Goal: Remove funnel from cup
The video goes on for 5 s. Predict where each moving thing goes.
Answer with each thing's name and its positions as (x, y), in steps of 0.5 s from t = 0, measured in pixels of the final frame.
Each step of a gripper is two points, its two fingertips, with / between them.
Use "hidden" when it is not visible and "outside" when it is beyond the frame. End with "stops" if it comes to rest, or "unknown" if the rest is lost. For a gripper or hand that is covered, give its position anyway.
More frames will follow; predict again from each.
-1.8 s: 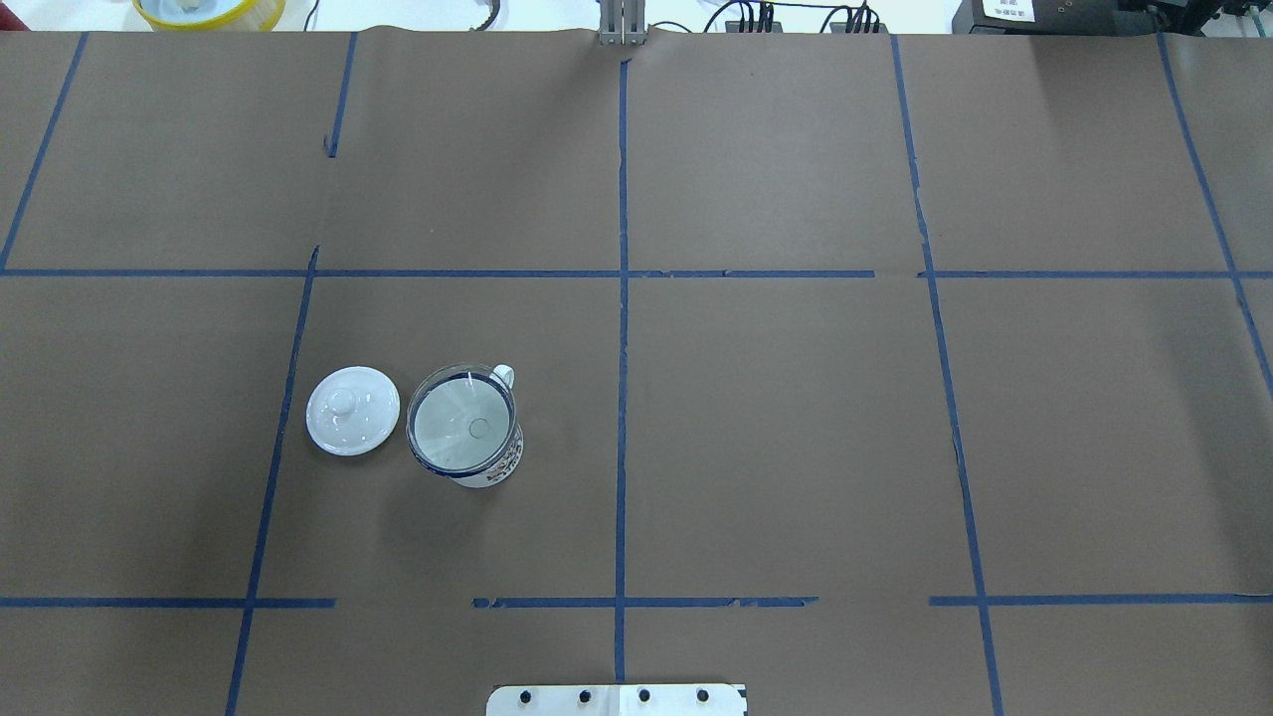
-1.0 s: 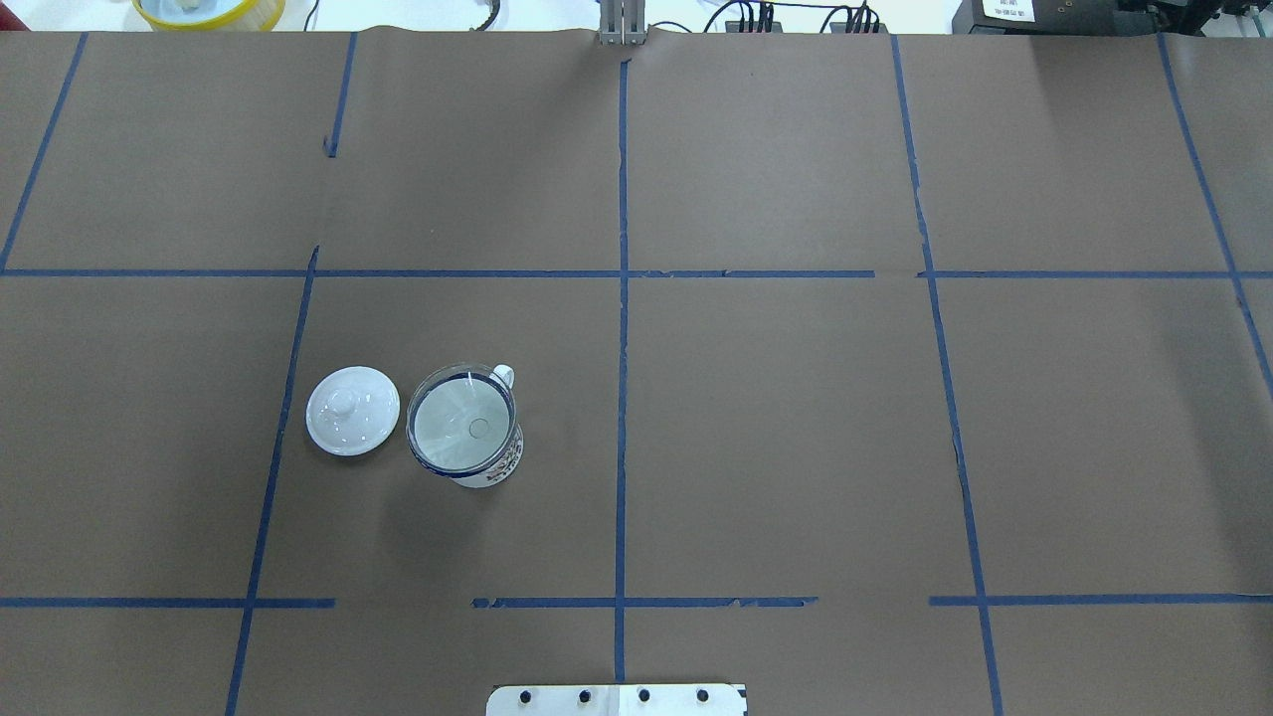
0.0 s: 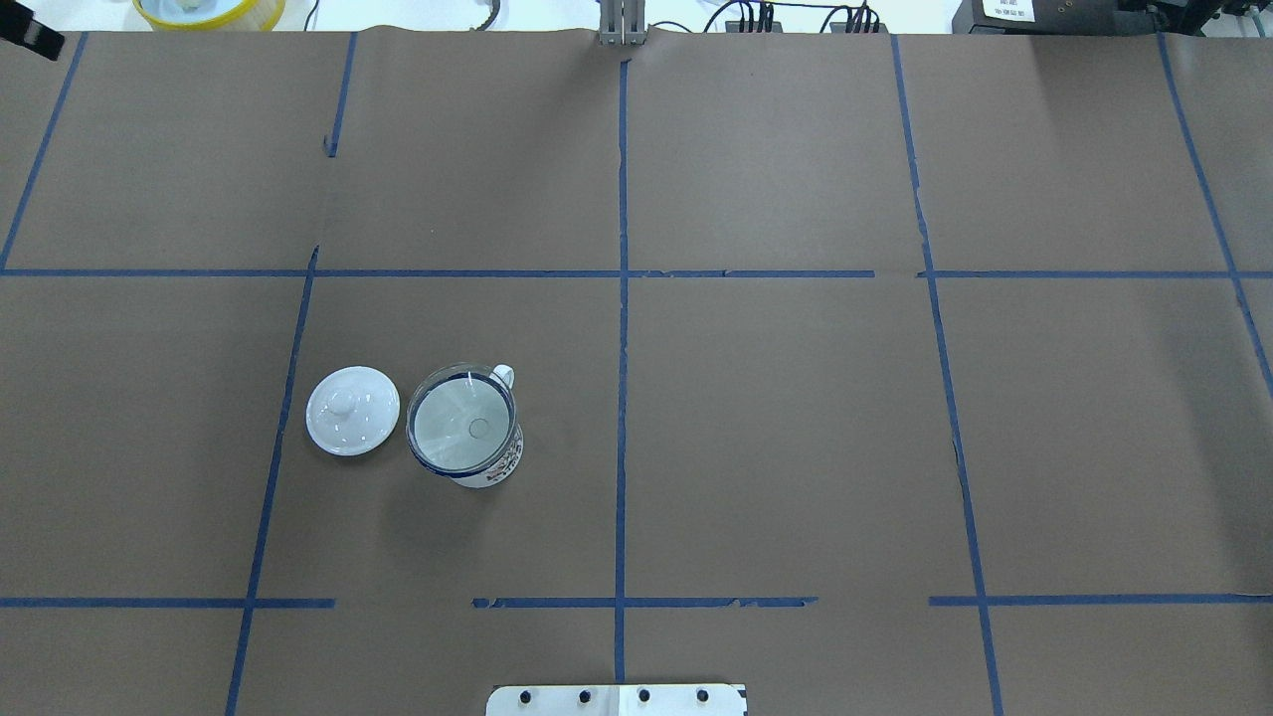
clear funnel: (463, 420) (463, 420) (463, 420) (463, 420) (463, 420) (462, 426) (422, 387) (368, 331) (362, 248) (392, 170) (405, 151)
robot's left gripper: (52, 33)/(135, 64) (289, 164)/(375, 178) (413, 323)/(505, 317) (472, 420)/(560, 406) (482, 431)/(554, 420) (503, 428)/(541, 423) (493, 406)/(502, 404) (430, 331)/(441, 329) (407, 216)/(416, 213) (423, 109)/(428, 102) (424, 143)/(426, 136)

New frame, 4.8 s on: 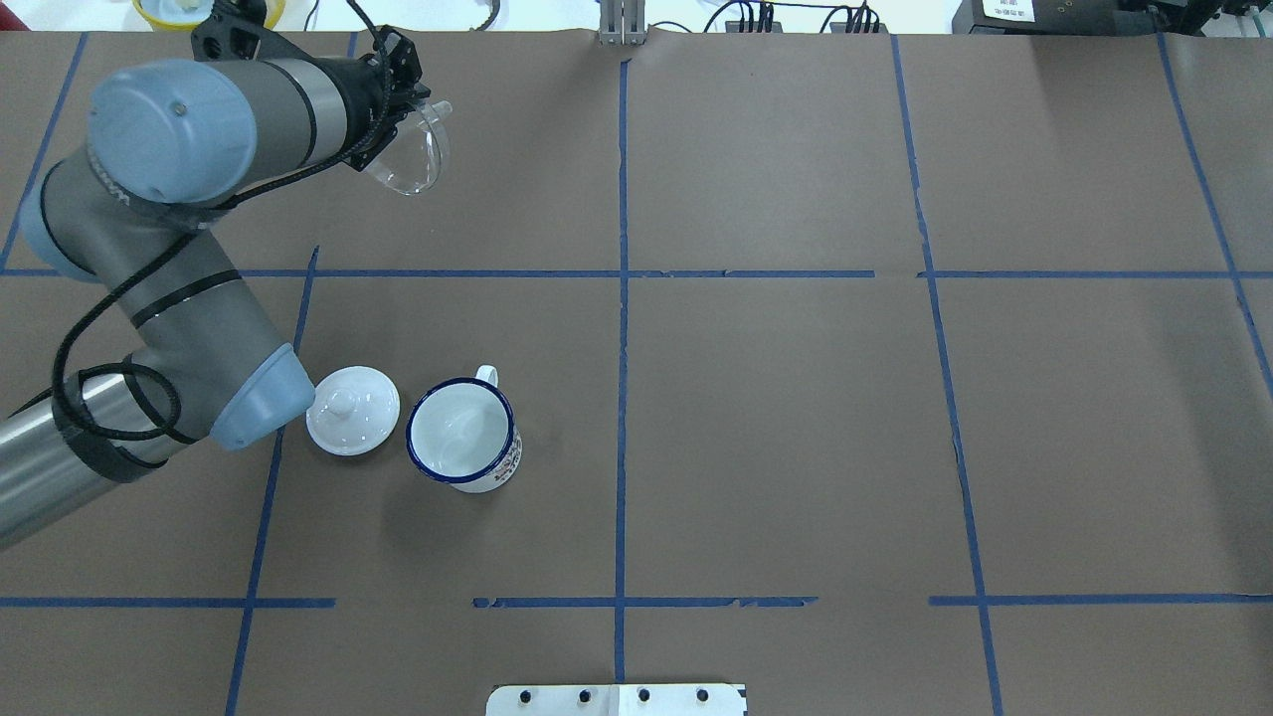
clear funnel: (406, 147) (404, 161) (402, 175) (400, 188) stops
robot's left gripper: (419, 118)/(421, 110) (425, 169)/(427, 163) (415, 165)/(417, 158) (402, 193)/(415, 144) (391, 195)/(420, 136) (347, 233)/(398, 185) (310, 277)/(386, 255) (300, 314)/(379, 315) (292, 334)/(368, 337) (298, 367)/(372, 372) (309, 391)/(379, 397)

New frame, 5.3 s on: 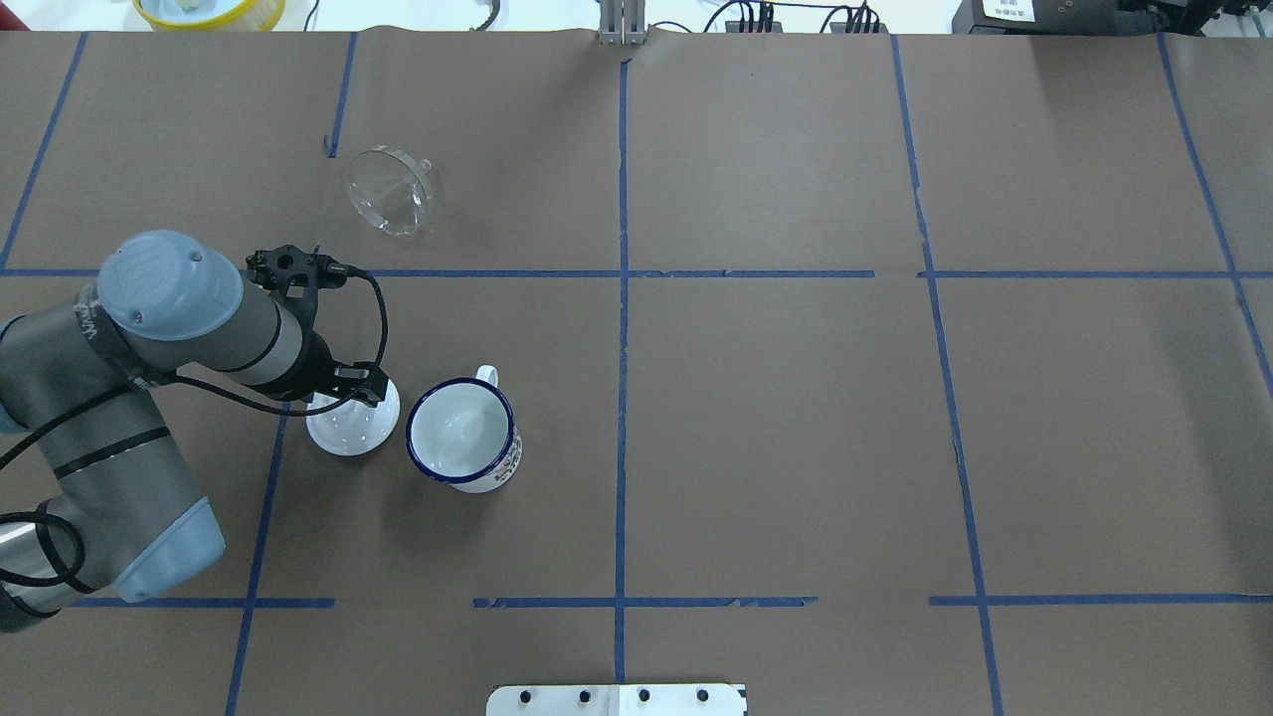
white round lid: (352, 410) (334, 398) (315, 386) (328, 378) (408, 394) (444, 410) (451, 419) stops
robot's left gripper: (314, 395)/(376, 400) (330, 398)/(361, 401) (314, 391)/(344, 393) (292, 355)/(328, 353) (386, 383)/(421, 374) (421, 399)/(455, 391) (428, 410)/(461, 402) stops

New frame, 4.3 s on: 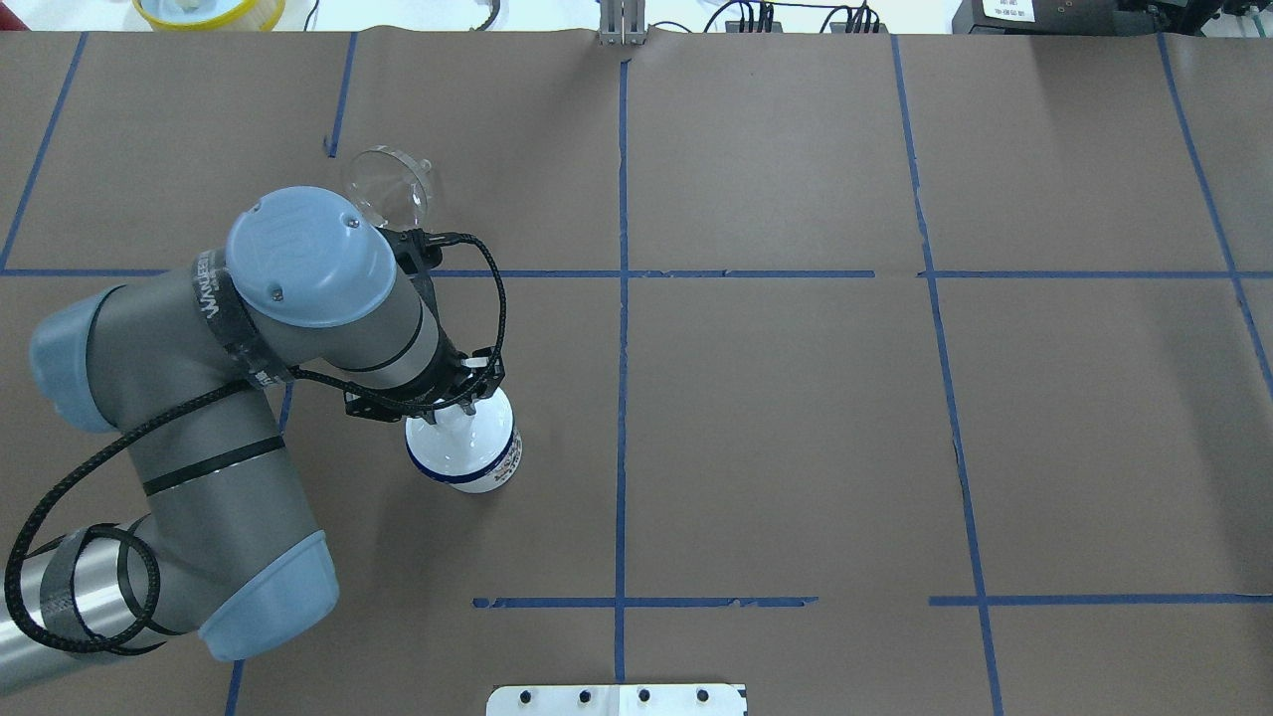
robot's left gripper: (437, 414)/(469, 406) (435, 414)/(468, 406) (434, 414)/(467, 407) (435, 414)/(468, 407) (435, 415)/(468, 408) (432, 415)/(470, 406) (406, 417)/(492, 397) (391, 385)/(480, 365) (275, 224)/(369, 227) (35, 83)/(125, 108) outside

